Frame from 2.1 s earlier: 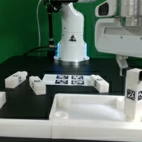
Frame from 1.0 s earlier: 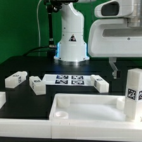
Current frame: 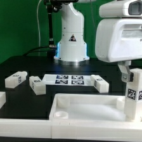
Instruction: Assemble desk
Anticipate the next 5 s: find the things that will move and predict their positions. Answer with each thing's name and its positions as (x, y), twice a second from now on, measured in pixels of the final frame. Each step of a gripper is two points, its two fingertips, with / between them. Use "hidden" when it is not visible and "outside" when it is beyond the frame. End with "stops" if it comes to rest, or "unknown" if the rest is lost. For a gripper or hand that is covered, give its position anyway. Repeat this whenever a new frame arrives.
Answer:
gripper: (128, 81)/outside (134, 80)/outside (131, 80)/outside (130, 79)/outside (129, 79)/(140, 82) (125, 78)/outside (121, 77)/outside (122, 79)/outside (125, 81)/outside (132, 80)/outside (132, 80)/outside

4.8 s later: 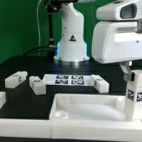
gripper: (132, 80)/outside (131, 80)/outside (132, 79)/outside (133, 79)/outside (127, 78)/outside (122, 78)/outside (126, 81)/outside (128, 81)/outside (134, 80)/outside (133, 80)/outside (132, 80)/outside

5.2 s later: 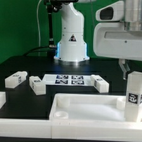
gripper: (132, 80)/outside (131, 79)/outside (123, 80)/outside (123, 82)/outside (129, 85)/outside (135, 85)/outside (135, 85)/outside (131, 84)/outside (129, 83)/outside (128, 83)/outside (123, 82)/outside

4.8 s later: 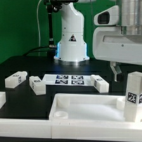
white desk leg with tags: (134, 97) (134, 97) (134, 97) (134, 97) (134, 97) (134, 97) (134, 97) (126, 96) (131, 95) stops
white desk top panel: (97, 111) (97, 111) (97, 111) (97, 111) (97, 111) (97, 111) (96, 110) (89, 106) (93, 109) stops
gripper: (124, 82)/outside (125, 83)/outside (125, 85)/outside (127, 86)/outside (133, 85)/outside (132, 85)/outside (130, 84)/outside (123, 83)/(137, 85) (114, 81)/(141, 86) (114, 63)/outside (113, 64)/outside

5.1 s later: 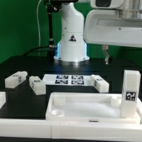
gripper: (113, 64)/outside (103, 60)/(129, 60) (101, 63)/(127, 63) (101, 76)/(124, 75) (100, 75)/(121, 74) (98, 77)/(118, 76) (99, 82)/(118, 80) (98, 83)/(117, 81) (98, 82)/(115, 79) (97, 82)/(114, 81) (95, 83)/(113, 81)

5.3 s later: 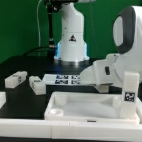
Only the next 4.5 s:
white desk leg with tags: (100, 83) (100, 83) (99, 83) (97, 81) (94, 75) (91, 67) (91, 60) (91, 58) (87, 58) (83, 59)
gripper: (94, 84)/(112, 82) (94, 87)/(111, 86) (97, 87)/(108, 86) (98, 86)/(106, 85) (91, 66)/(99, 66) (90, 67)/(99, 66) (90, 57)/(100, 57) (87, 46)/(98, 45) (85, 45)/(96, 45) (77, 43)/(90, 42)

